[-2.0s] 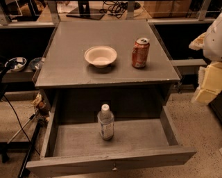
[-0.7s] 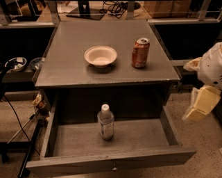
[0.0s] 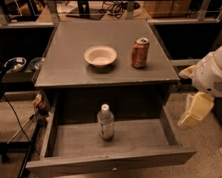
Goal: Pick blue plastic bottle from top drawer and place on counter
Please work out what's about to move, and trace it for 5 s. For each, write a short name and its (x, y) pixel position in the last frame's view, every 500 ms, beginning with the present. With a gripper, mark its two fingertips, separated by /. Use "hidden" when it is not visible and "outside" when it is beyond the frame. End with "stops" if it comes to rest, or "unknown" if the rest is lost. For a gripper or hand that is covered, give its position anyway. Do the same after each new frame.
robot gripper: (179, 126)/(180, 74) (170, 130)/(175, 81) (161, 133)/(169, 86) (155, 135)/(164, 90) (152, 136)/(161, 92) (150, 137)/(159, 95) (145, 138)/(154, 97) (136, 139)/(146, 100) (123, 141)/(133, 104) (117, 141)/(127, 105) (111, 142)/(122, 106)

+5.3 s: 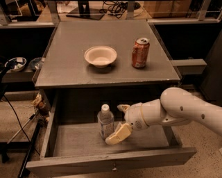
clear plastic water bottle: (106, 123) (106, 123) (106, 123) (106, 124) (105, 124) (105, 124) (104, 122) (102, 119) (97, 111) (90, 101) (87, 98)
robot gripper: (107, 142)/(118, 107) (103, 141)/(114, 108) (100, 139)/(111, 109) (97, 135)/(107, 112) (98, 128)/(103, 114) (98, 128)/(103, 114) (96, 127)/(102, 113) (94, 125)/(100, 110) (89, 117)/(95, 103) (82, 107)/(88, 93) (79, 104)/(86, 89)

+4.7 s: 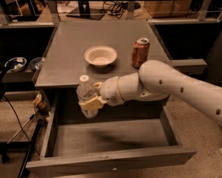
clear plastic water bottle: (87, 98) (87, 98) (85, 95) (81, 89) (78, 79) (75, 70) (70, 61) (68, 57) (64, 54) (61, 53) (58, 54)
robot gripper: (79, 104)/(86, 89) (79, 104)/(86, 89) (76, 102)/(83, 86) (72, 96)/(80, 80) (69, 87)/(76, 70) (66, 78)/(73, 61) (63, 69)/(69, 52) (60, 65)/(67, 48) (57, 62)/(63, 45) (53, 60)/(59, 45) (51, 60)/(57, 46)

